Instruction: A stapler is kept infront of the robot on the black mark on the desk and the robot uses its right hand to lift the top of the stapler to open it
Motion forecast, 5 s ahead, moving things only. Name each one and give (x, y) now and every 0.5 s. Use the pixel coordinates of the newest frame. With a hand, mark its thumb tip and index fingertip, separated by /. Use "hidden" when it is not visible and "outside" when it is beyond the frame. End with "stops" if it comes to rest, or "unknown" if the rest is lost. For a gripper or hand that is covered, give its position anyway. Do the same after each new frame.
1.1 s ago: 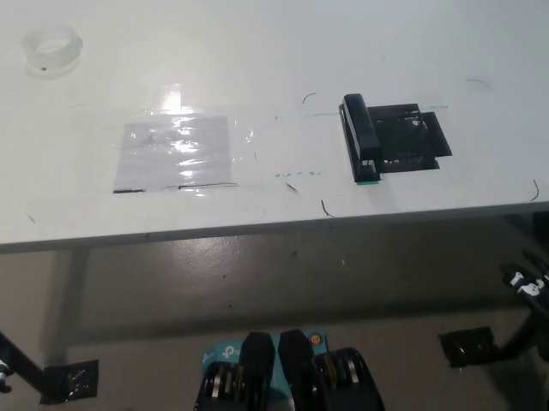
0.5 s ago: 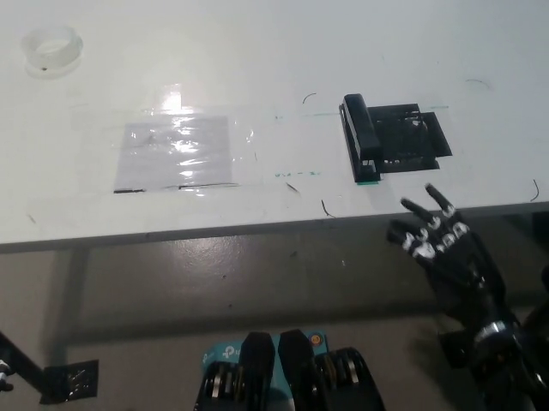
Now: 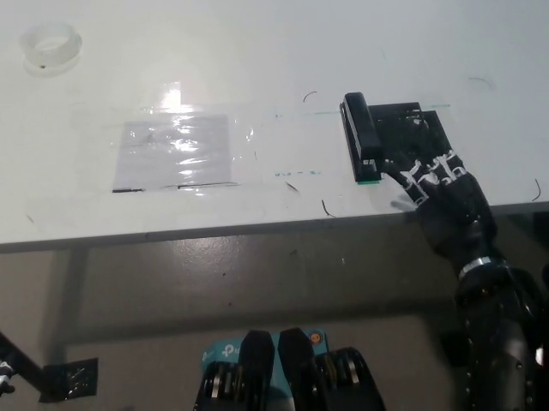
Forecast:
right robot hand: (383, 165)/(426, 125) (386, 170)/(380, 149) (392, 172)/(380, 154) (390, 164)/(384, 156) (384, 148)/(388, 157) (381, 143)/(388, 153) (372, 108)/(385, 122) (361, 36)/(383, 48) (357, 0)/(381, 0) (383, 4)/(410, 10) (428, 59)/(464, 59)
left robot hand: (14, 371)/(14, 390) (16, 369)/(15, 388) (21, 361)/(15, 387) (27, 357)/(15, 387) (30, 359)/(15, 388) (30, 360)/(15, 389) (29, 365)/(15, 395) (28, 374)/(14, 403) (28, 379)/(12, 392) (27, 383)/(11, 373) (27, 382)/(11, 372)

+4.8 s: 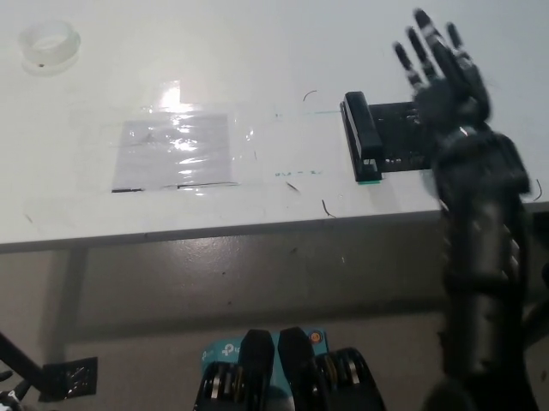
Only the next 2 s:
right robot hand: (418, 10)/(450, 24) (443, 131)/(484, 112) (465, 226)/(508, 190) (479, 270)/(516, 244) (492, 276)/(530, 250)

